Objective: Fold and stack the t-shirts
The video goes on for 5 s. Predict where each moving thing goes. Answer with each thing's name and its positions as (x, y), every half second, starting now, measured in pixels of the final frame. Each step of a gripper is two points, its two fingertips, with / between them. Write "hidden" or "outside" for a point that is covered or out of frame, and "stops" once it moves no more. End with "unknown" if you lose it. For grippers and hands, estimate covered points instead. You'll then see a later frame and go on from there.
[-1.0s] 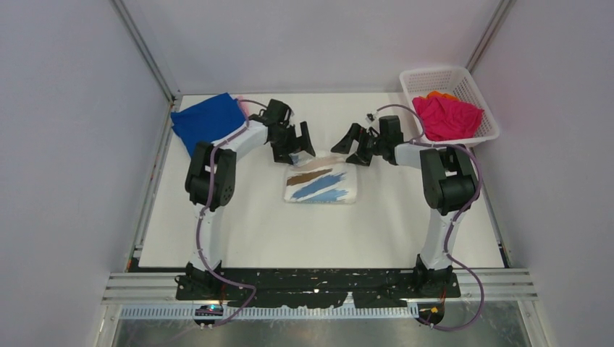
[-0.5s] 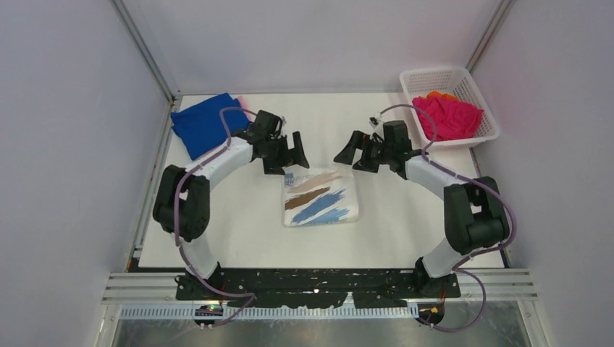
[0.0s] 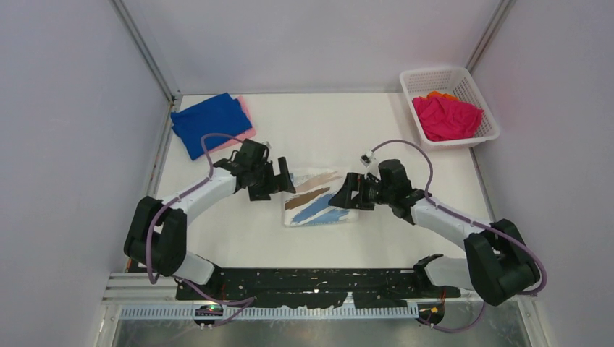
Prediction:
folded white t-shirt with blue and brown strokes: (320, 197) (321, 197) (321, 195) (303, 177) (275, 150) (247, 122) (235, 110) (228, 99) (223, 103) (218, 114) (215, 119)
robot's left gripper: (271, 197)/(295, 190) (278, 199)/(299, 192) (301, 194)/(302, 194) (284, 158)/(285, 158) (262, 116)/(263, 116) (237, 105)/(238, 105) (233, 93)/(234, 93) (222, 78)/(224, 77) (206, 97)/(207, 97) (199, 106)/(200, 106) (179, 113)/(204, 108)
robot's right gripper: (330, 202)/(346, 204) (330, 206)/(346, 210) (341, 202)/(360, 203) (361, 193)/(384, 195) (378, 188)/(403, 192) stops

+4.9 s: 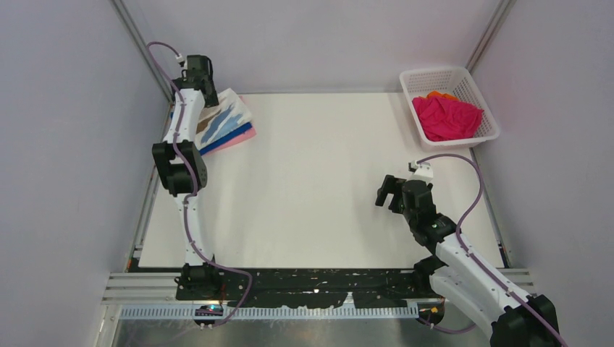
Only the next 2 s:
robot's left gripper: (183, 110)/(206, 106) (186, 114)/(211, 107) (231, 105)/(253, 96) (249, 126)/(268, 114) (247, 122)/(266, 110)

